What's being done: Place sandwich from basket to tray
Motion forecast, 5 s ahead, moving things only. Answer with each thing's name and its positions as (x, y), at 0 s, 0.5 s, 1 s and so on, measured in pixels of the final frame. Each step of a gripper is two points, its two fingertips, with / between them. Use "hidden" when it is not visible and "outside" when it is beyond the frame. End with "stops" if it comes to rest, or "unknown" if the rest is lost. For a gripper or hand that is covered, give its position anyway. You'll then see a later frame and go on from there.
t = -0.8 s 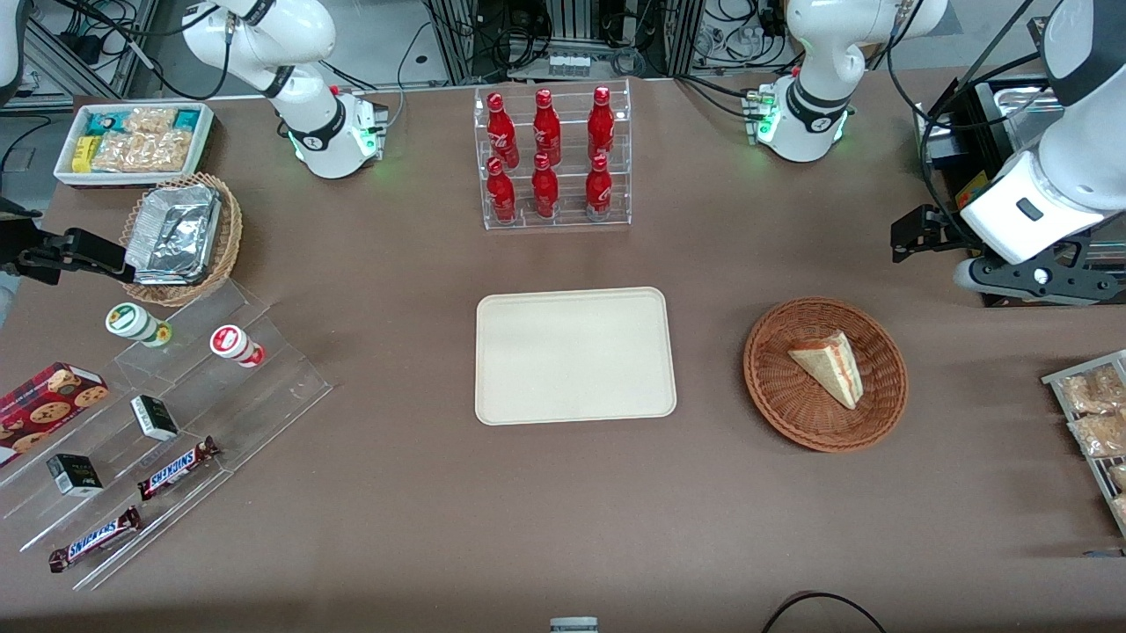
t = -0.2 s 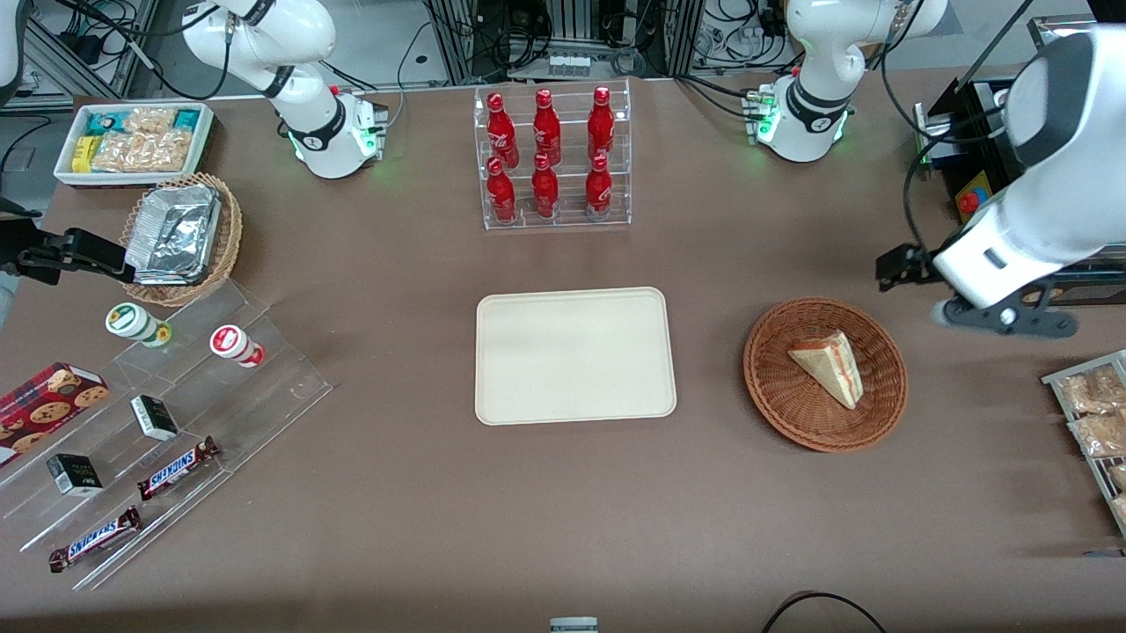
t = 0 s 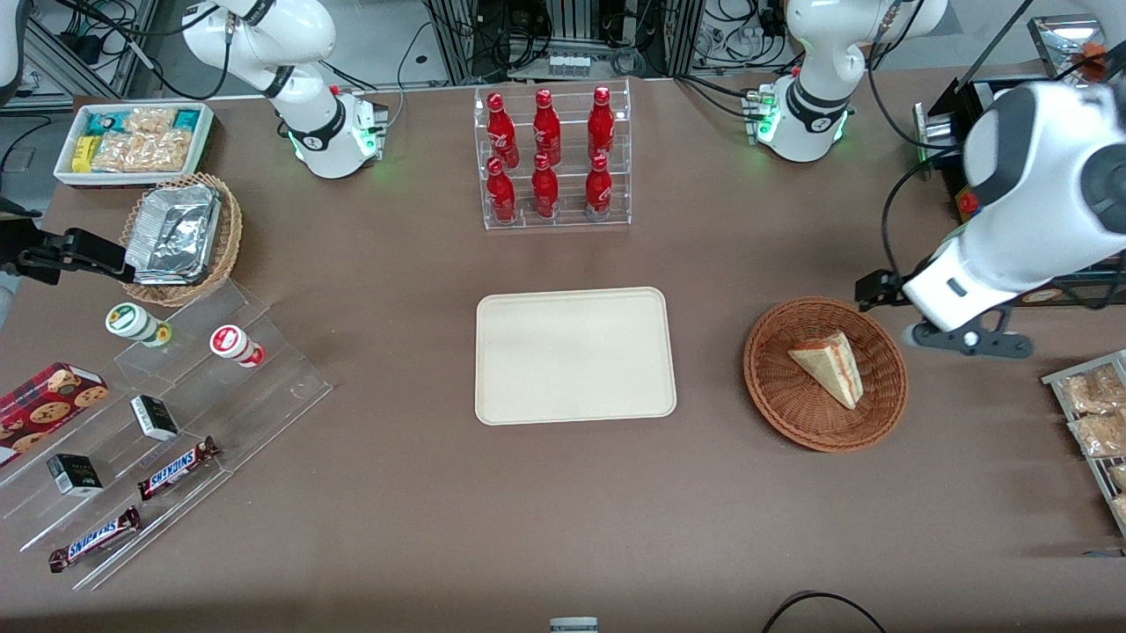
triangular sandwich: (830, 368) (830, 368) (830, 368) (830, 368) (830, 368) (830, 368) (834, 367) (833, 365) (746, 367) (643, 368) (593, 358)
gripper: (864, 306)/(928, 314) (830, 333)/(886, 337) (825, 343)/(873, 329) (828, 353)/(862, 323) (827, 360)/(858, 329) (824, 371)/(852, 340) (823, 366)/(841, 343) (844, 352)/(854, 343) (744, 346)/(753, 343) (646, 347)/(655, 346) (587, 337)/(596, 335)

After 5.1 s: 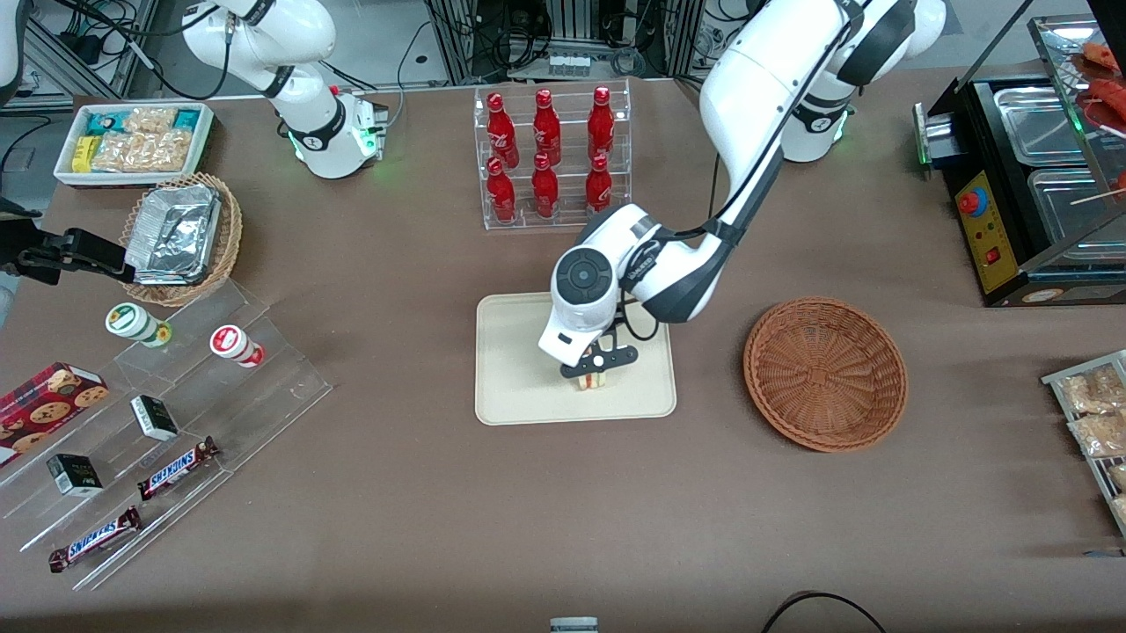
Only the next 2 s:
gripper: (584, 336)/(592, 334) (574, 341)/(585, 337) (559, 354)/(602, 339) (576, 339)/(630, 325) (711, 340)/(772, 333)

